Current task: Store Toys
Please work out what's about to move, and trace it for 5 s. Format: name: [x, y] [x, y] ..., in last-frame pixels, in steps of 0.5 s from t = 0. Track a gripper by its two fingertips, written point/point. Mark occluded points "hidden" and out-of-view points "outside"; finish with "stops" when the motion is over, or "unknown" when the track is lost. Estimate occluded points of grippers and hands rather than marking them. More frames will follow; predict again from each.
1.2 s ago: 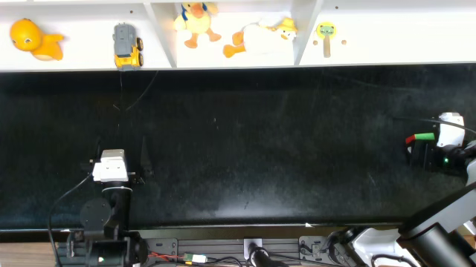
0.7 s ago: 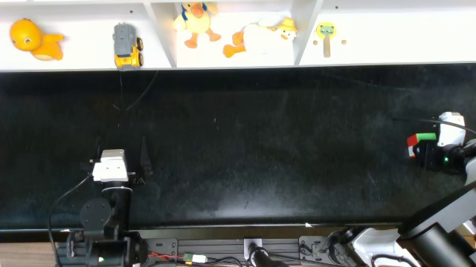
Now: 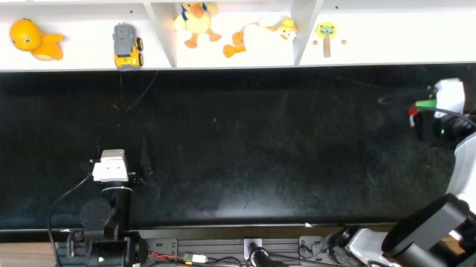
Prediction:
multicolored puzzle cube: [424, 114] [434, 70] [419, 49] [414, 43] [409, 38] stops
robot's right gripper: [418, 120]/[437, 117] [427, 76]/[449, 72] [414, 55]/[434, 51] [402, 48]/[421, 45] [405, 43]/[424, 39] [402, 43]/[424, 39] [394, 48]/[431, 42] [384, 75]/[423, 70] [338, 88]/[380, 80] [294, 116]/[331, 105] [321, 136]/[362, 131]

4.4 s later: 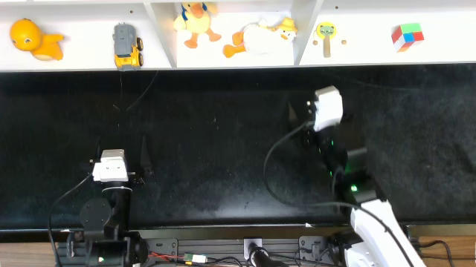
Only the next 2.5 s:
robot's right gripper: [292, 106]/[330, 94] [313, 135]/[353, 129] [327, 136]/[369, 134] stops

